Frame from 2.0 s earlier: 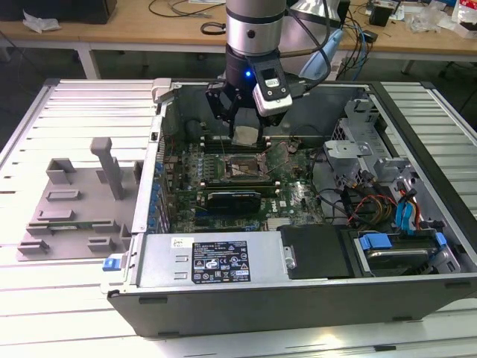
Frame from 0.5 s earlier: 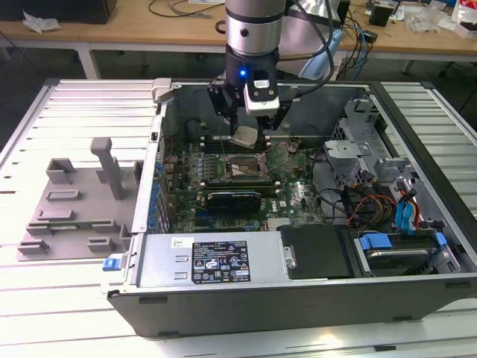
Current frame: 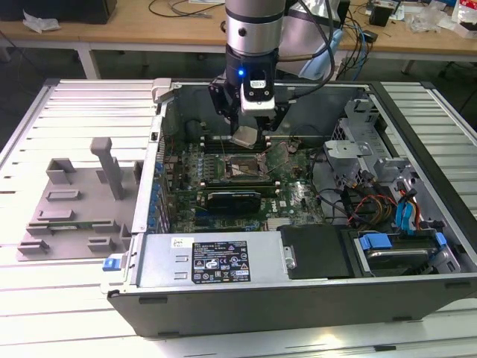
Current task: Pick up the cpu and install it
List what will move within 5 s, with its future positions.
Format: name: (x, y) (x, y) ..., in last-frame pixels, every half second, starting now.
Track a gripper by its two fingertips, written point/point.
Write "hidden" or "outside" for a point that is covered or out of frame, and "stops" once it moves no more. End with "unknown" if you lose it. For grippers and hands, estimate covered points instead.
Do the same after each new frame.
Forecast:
gripper: (258, 143)/(236, 135) (258, 144)/(237, 135) (257, 145)/(238, 135) (257, 146)/(240, 134) (256, 147)/(241, 134) (255, 148)/(242, 134) (254, 150)/(243, 135) (252, 151)/(245, 135) (250, 153)/(247, 136) (250, 153)/(246, 137) (250, 157)/(246, 141)

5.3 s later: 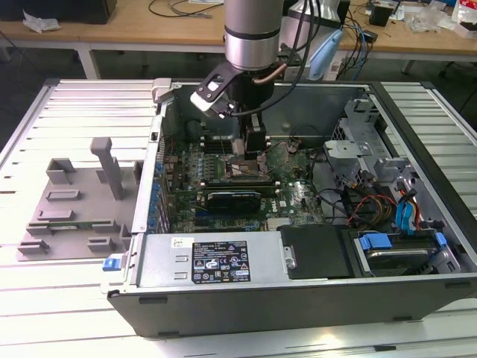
silver square CPU: (244, 147) (244, 148) (244, 150) (244, 151) (244, 153) (245, 155) (246, 157) (246, 159) (246, 161) stops
gripper: (250, 159)/(245, 143) (249, 161)/(245, 145) (249, 161)/(245, 145) (249, 163)/(245, 147) (248, 165)/(245, 149) (250, 167)/(246, 151) (250, 169)/(246, 153) (249, 172)/(246, 156) stops

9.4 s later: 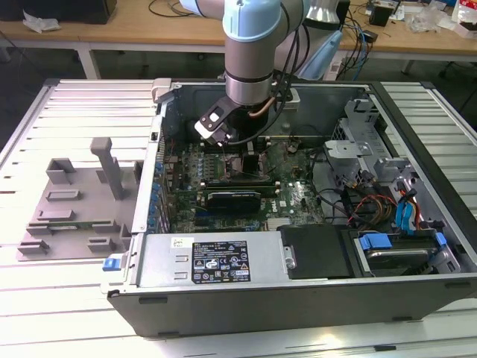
gripper: (247, 175)/(244, 157) (247, 175)/(244, 157) (247, 175)/(244, 157) (246, 175)/(244, 157) (247, 176)/(244, 156) (247, 174)/(244, 154) (247, 173)/(244, 154) (246, 168)/(245, 161) (246, 164)/(246, 164) stops

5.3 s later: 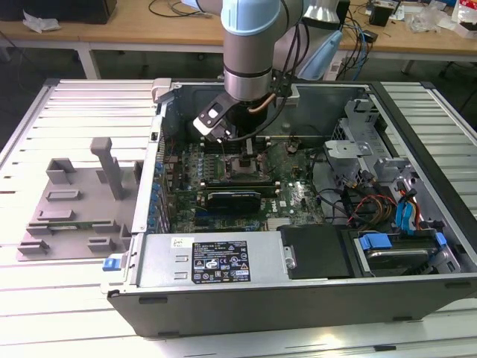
gripper: (244, 165)/(244, 164) (244, 165)/(244, 165) (244, 164)/(244, 164) (245, 161)/(245, 161) (245, 154)/(245, 154) (246, 154)/(246, 154) (246, 152)/(246, 152) (246, 152)/(246, 151) (246, 151)/(246, 151) (246, 151)/(246, 151) (246, 147)/(246, 147)

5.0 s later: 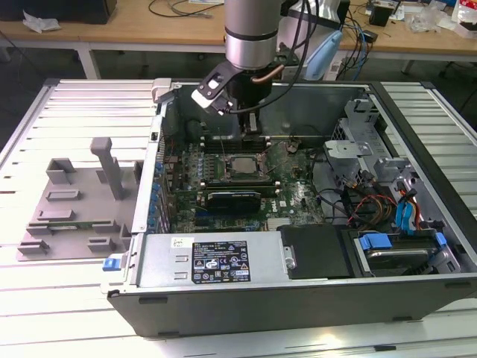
gripper: (246, 147)/(246, 147) (247, 142)/(247, 142) (247, 140)/(247, 139) (249, 139)/(249, 139) (256, 139)/(256, 139) (265, 139)/(265, 139) (277, 139)/(277, 139) (290, 139)/(290, 139) (296, 143)/(296, 143) (296, 148)/(296, 148) (294, 152)/(294, 152)

